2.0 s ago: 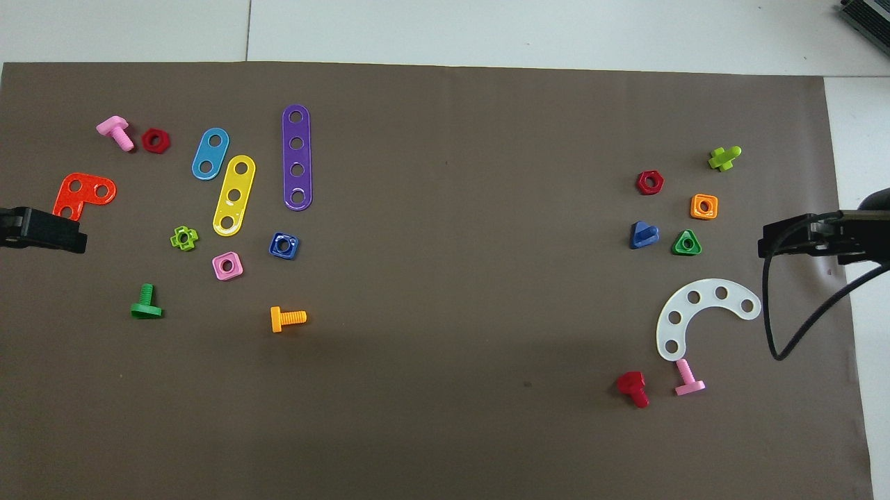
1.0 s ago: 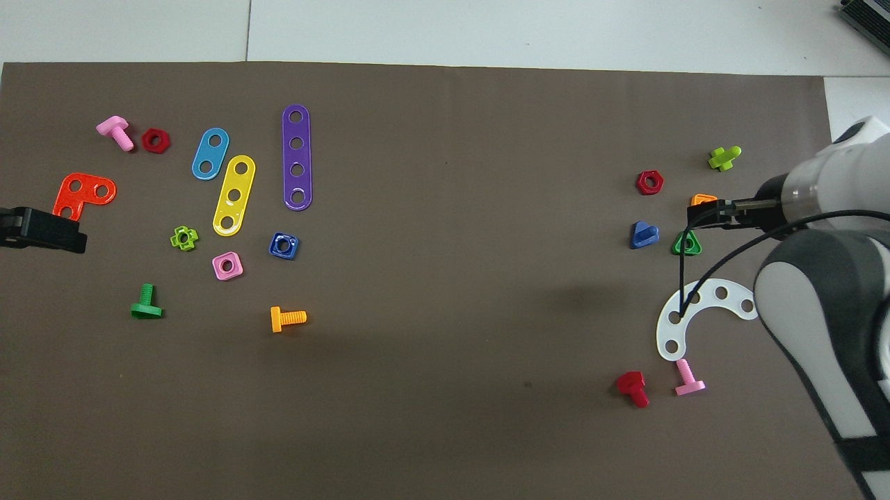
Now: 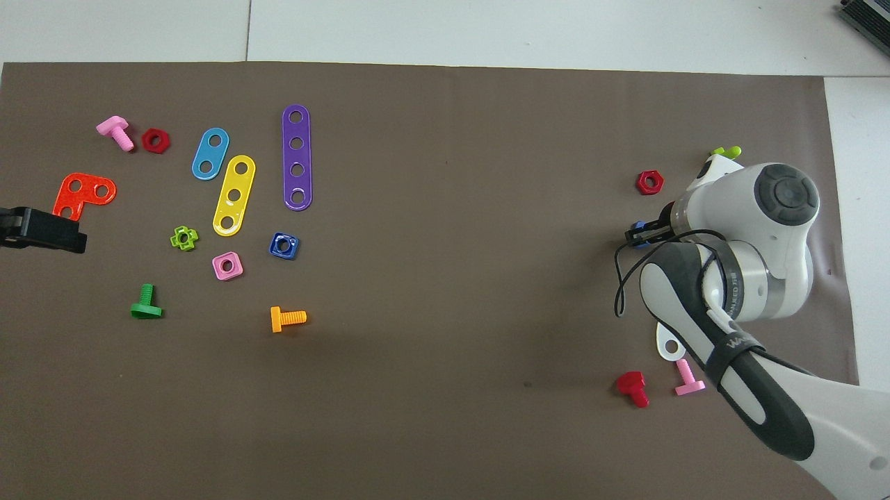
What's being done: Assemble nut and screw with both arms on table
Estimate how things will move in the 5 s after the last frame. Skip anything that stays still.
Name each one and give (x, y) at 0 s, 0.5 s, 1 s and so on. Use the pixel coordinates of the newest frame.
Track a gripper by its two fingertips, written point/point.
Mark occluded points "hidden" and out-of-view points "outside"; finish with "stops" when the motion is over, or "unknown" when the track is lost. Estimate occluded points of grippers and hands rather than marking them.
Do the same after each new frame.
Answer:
blue screw with triangular head: (644, 235) (644, 235) (644, 235) (646, 227) (629, 212) (535, 207) hidden hidden hidden (419, 256) (419, 256)
robot's left gripper: (74, 242)/outside (74, 242)/outside (74, 242)/outside (74, 242)/outside (74, 242)/outside (74, 242)/outside (74, 242)/outside (74, 242)/outside (75, 244)/outside (141, 240)/(67, 232) (236, 240)/(176, 227)
robot's right gripper: (663, 228)/(633, 237) (656, 232)/(637, 237) (655, 230)/(638, 235) (651, 231)/(642, 233) (660, 194)/(649, 196) (546, 200)/(534, 200) (447, 230)/(436, 229) (425, 248)/(415, 247) (430, 252)/(410, 251) (530, 206)/(474, 195) (713, 177)/(650, 168)

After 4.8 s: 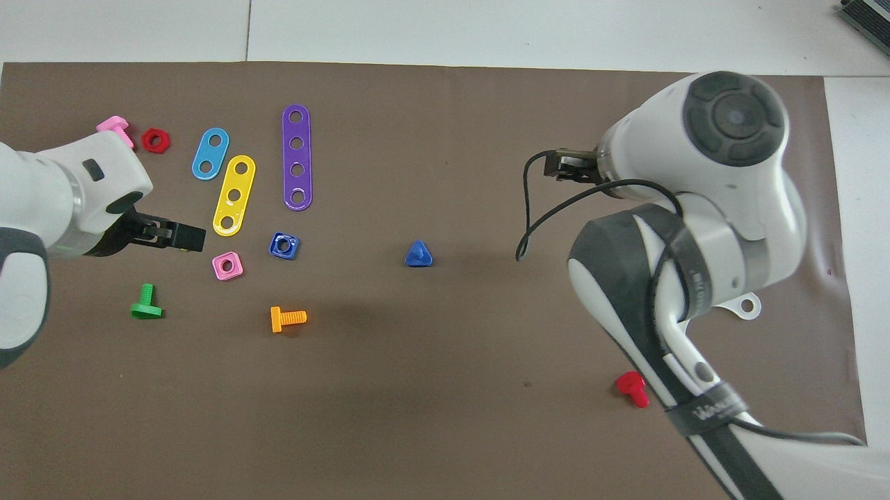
blue square nut: (284, 246) (284, 246) (284, 246) (284, 246) (286, 235) (324, 224) hidden (413, 240) (415, 243) (417, 247) (418, 252)
robot's left gripper: (195, 238)/(128, 227) (264, 233)/(211, 221) (289, 240)/(243, 229) (302, 244)/(261, 233) (294, 238)/(271, 232) (337, 212)/(312, 208) (395, 228)/(370, 225) (410, 224)/(384, 219) (417, 234)/(393, 229) (424, 235)/(400, 231) (428, 246)/(403, 242)
robot's right gripper: (626, 183)/(565, 173) (812, 206)/(743, 194) (853, 229)/(779, 218) (840, 230)/(763, 225) (868, 232)/(786, 228) (855, 233)/(775, 229) (855, 234)/(776, 230) (852, 237)/(773, 233) (851, 245)/(772, 241) stops

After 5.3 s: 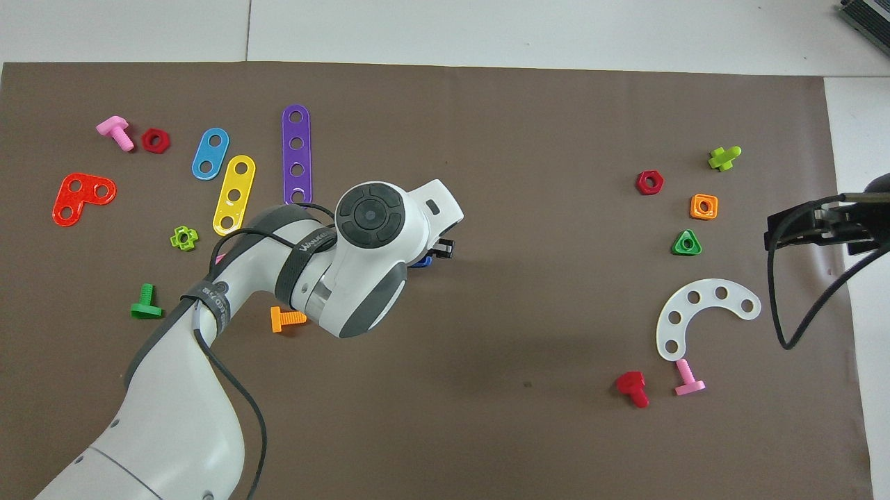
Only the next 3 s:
robot's left gripper: (428, 247)/(404, 243) (441, 245)/(393, 237) (406, 238)/(350, 231) (306, 215)/(243, 211) (182, 221)/(111, 217) (116, 216)/(37, 212) (83, 233)/(1, 230)

